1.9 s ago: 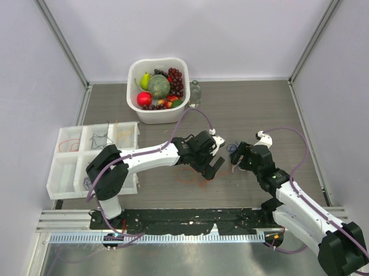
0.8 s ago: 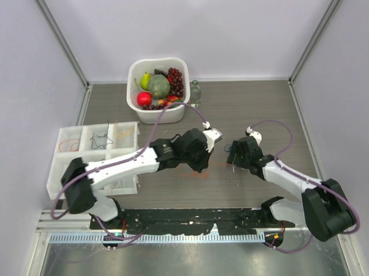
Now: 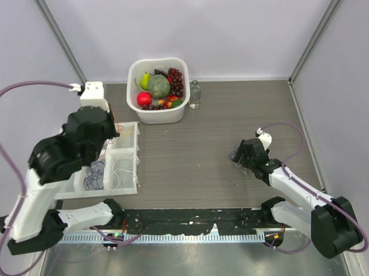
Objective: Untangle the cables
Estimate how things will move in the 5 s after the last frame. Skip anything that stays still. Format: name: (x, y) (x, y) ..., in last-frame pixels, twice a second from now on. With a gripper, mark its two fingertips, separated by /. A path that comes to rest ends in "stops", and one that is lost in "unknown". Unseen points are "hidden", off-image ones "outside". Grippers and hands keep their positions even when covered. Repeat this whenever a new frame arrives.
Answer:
orange cable: (110, 135) (84, 142) (77, 144) stops
blue cable: (234, 156) (234, 156) (234, 156) (234, 156) (233, 156) (232, 155) (208, 170) (210, 168) (208, 170) (197, 174) (151, 161)
robot's left gripper: (114, 116)/(115, 116) (66, 121)/(67, 120) (70, 133)/(70, 132) (68, 143)/(73, 132) (80, 126)/(90, 110) (183, 147)/(196, 150) (181, 164)/(194, 169) (191, 168)/(207, 173) (203, 161)/(221, 167) (202, 166)/(202, 166) (150, 133)/(151, 133)
robot's right gripper: (236, 156)/(251, 162) (234, 156)/(248, 161) (233, 156)/(247, 161) (233, 156)/(246, 161) (232, 157)/(246, 161) (230, 159)/(239, 161) (202, 163)/(207, 163) (229, 154)/(240, 158) (237, 155)/(249, 159) (235, 159)/(246, 163) (234, 158)/(245, 162)

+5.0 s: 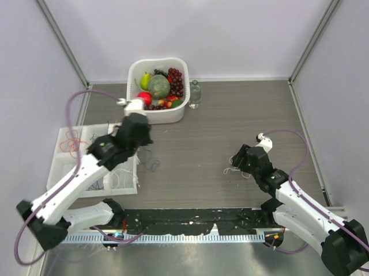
blue cable: (149, 160) (83, 139) hidden hidden hidden (72, 170) stops
white cable: (237, 167) (237, 167) (237, 167) (237, 167) (237, 167) (237, 167) (236, 167) (219, 172) (186, 183) stops
robot's left gripper: (148, 132)/(149, 132) (75, 118)/(75, 117) (52, 125)/(53, 124) (51, 148)/(51, 148) (52, 159)/(60, 139) (157, 137)/(173, 136) (195, 176)/(209, 186) (186, 164)/(200, 173) (174, 162)/(191, 170) (186, 174)/(204, 184) (194, 178)/(195, 179)
robot's right gripper: (234, 158)/(245, 162) (233, 159)/(244, 163) (232, 160)/(243, 163) (231, 160)/(242, 164) (231, 160)/(242, 163) (233, 158)/(245, 162) (239, 159)/(250, 164) (210, 173)/(213, 173) (199, 163)/(212, 163) (228, 161)/(241, 165) (226, 163)/(238, 165)

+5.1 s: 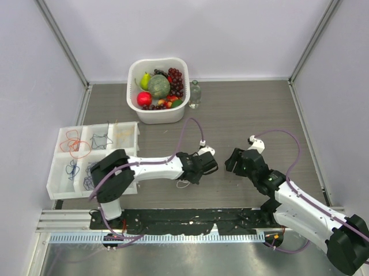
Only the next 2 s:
white cable: (184, 181) hidden (122, 172) stops
robot's left gripper: (192, 177)/(193, 177) (140, 135)/(140, 135) (124, 160)/(125, 160) (113, 157)/(133, 146) (155, 155)/(165, 154)

